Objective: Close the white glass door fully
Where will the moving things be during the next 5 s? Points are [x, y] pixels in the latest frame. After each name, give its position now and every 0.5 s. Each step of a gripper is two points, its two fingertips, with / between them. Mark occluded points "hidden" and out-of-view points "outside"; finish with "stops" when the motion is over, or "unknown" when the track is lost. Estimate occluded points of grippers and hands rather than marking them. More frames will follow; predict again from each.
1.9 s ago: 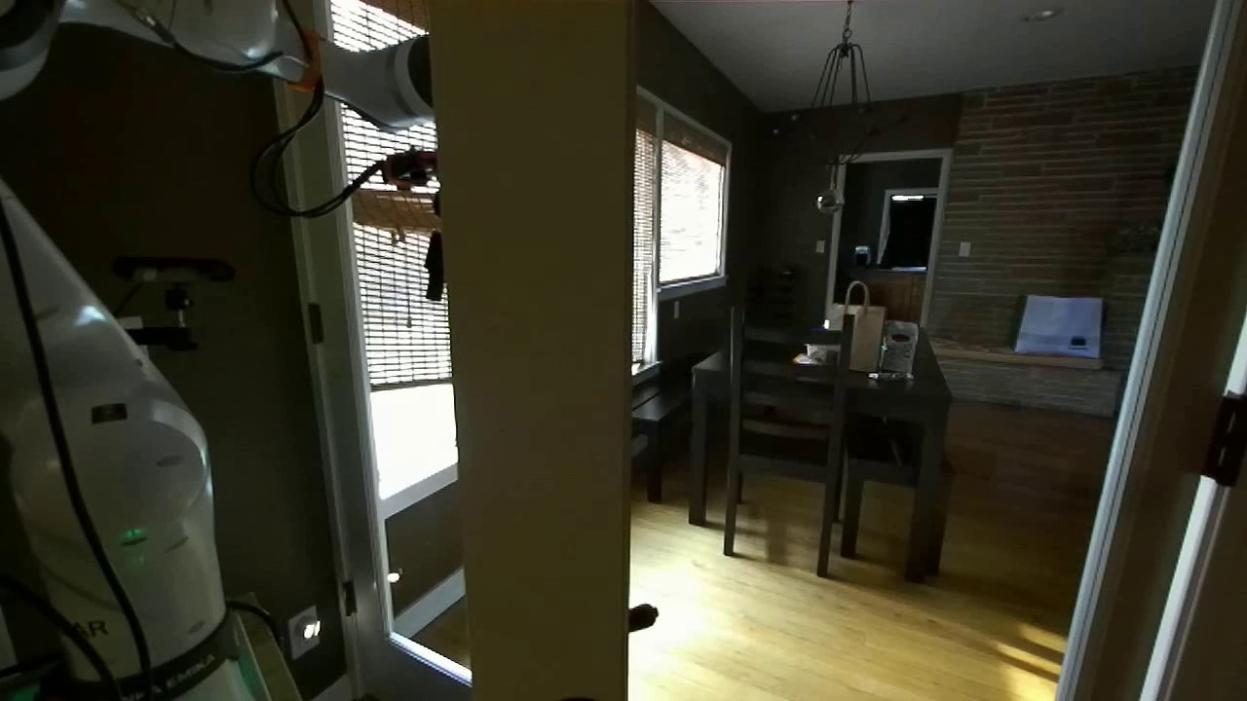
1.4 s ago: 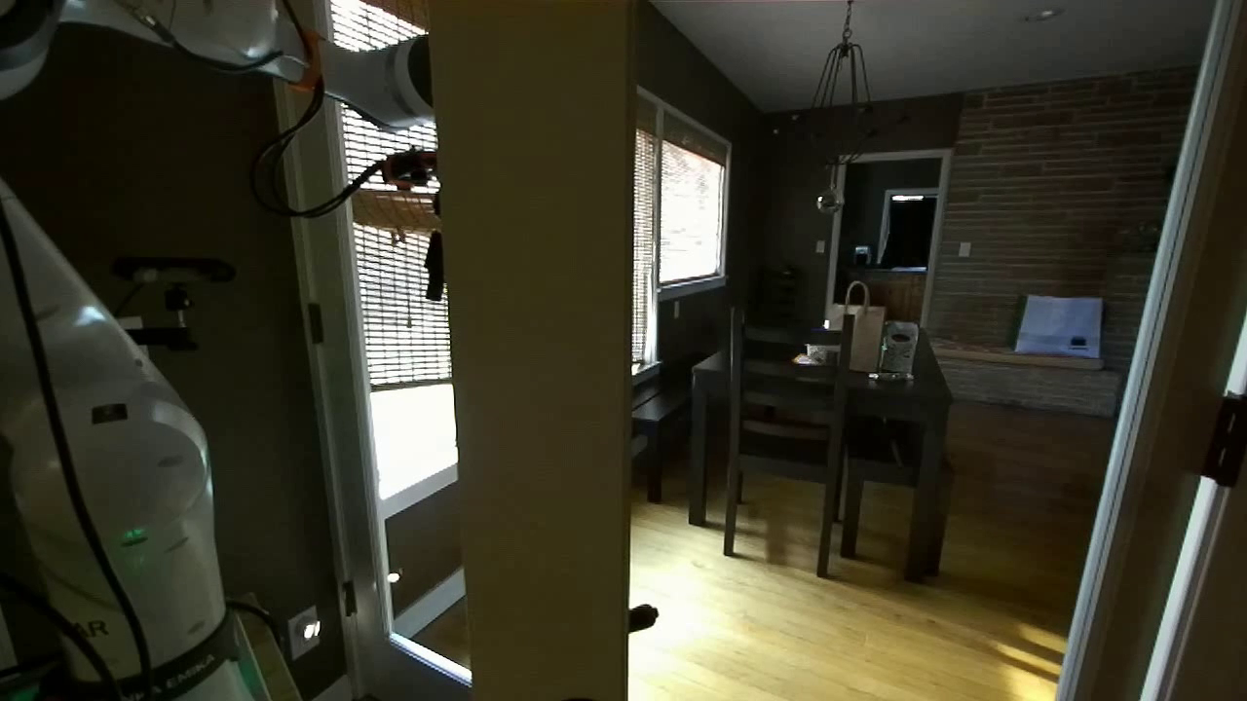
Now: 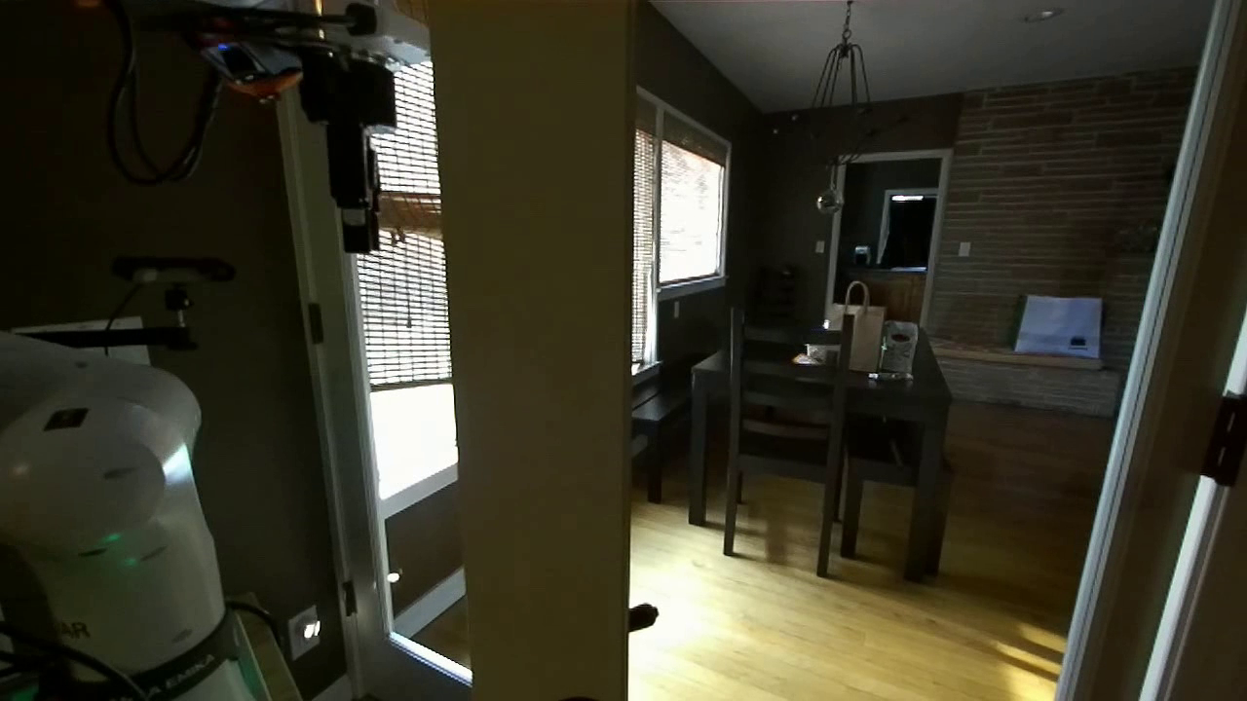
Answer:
gripper: [361, 252]/[374, 251] [299, 212]/[343, 226] [282, 174]/[336, 210] [361, 162]/[380, 203] [365, 162]/[382, 203] [366, 163]/[382, 203] [354, 165]/[375, 203] [246, 171]/[306, 198] [301, 120]/[342, 163] [396, 61]/[409, 123] [457, 83]/[439, 137]

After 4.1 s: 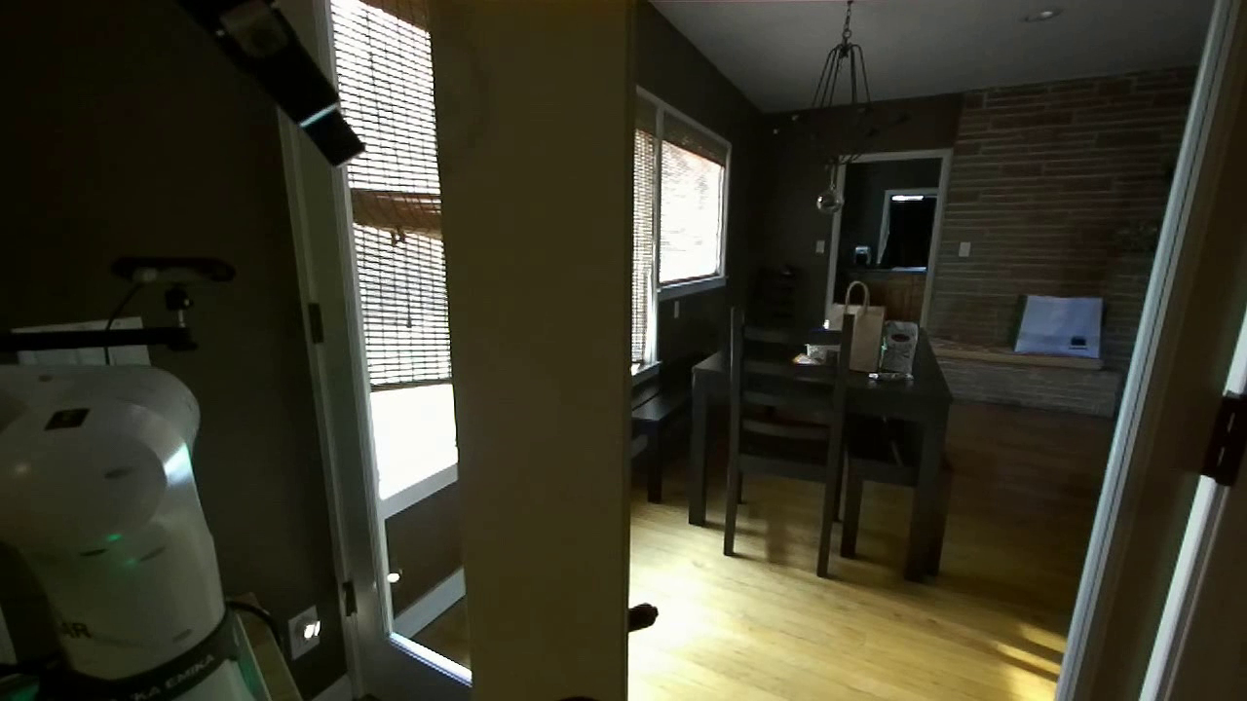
gripper: [312, 110]/[350, 156] [410, 58]/[417, 121] [458, 90]/[438, 142] [464, 108]/[426, 151] [471, 124]/[416, 153] [481, 150]/[417, 162] [495, 164]/[434, 164] [503, 166]/[444, 165] [466, 237]/[402, 223] [479, 283]/[429, 277] [531, 275]/[520, 275]

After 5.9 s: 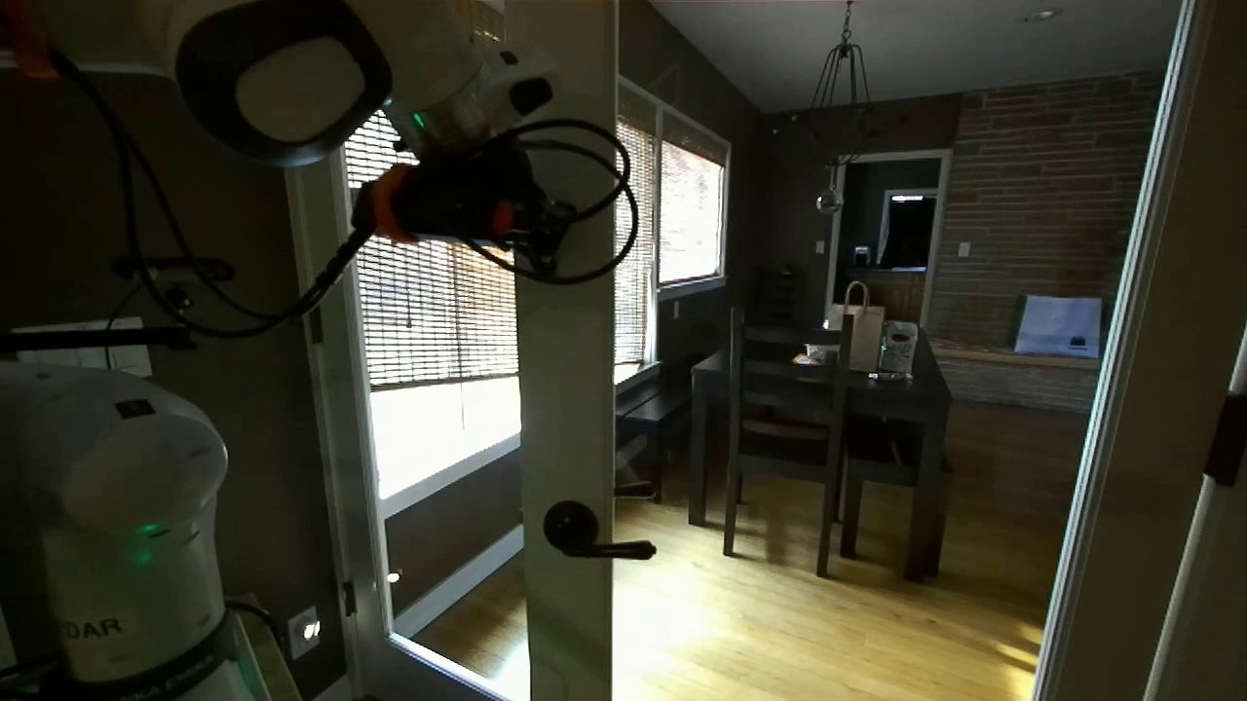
white glass door: [863, 350] [873, 350] [884, 350] [893, 350] [899, 350] stops
gripper: [552, 274]/[551, 274] [565, 258]/[565, 258] [572, 235]/[572, 235] [589, 232]/[588, 232] [596, 229]/[596, 229] [597, 229]/[596, 229] [597, 229]/[596, 229] [604, 229]/[604, 229] [613, 230]/[613, 230] [612, 231]/[611, 231] [588, 276]/[572, 270]

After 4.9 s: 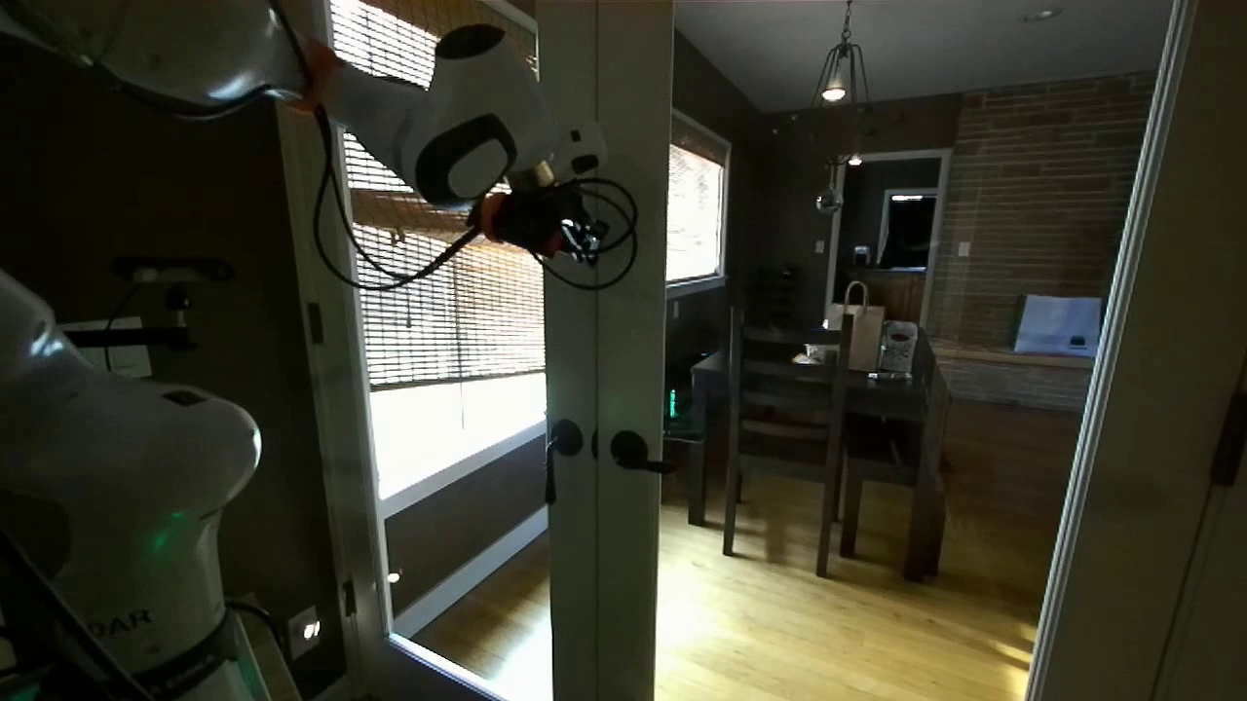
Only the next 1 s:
gripper: [596, 262]/[587, 258] [552, 310]/[520, 298] [519, 320]/[488, 306]

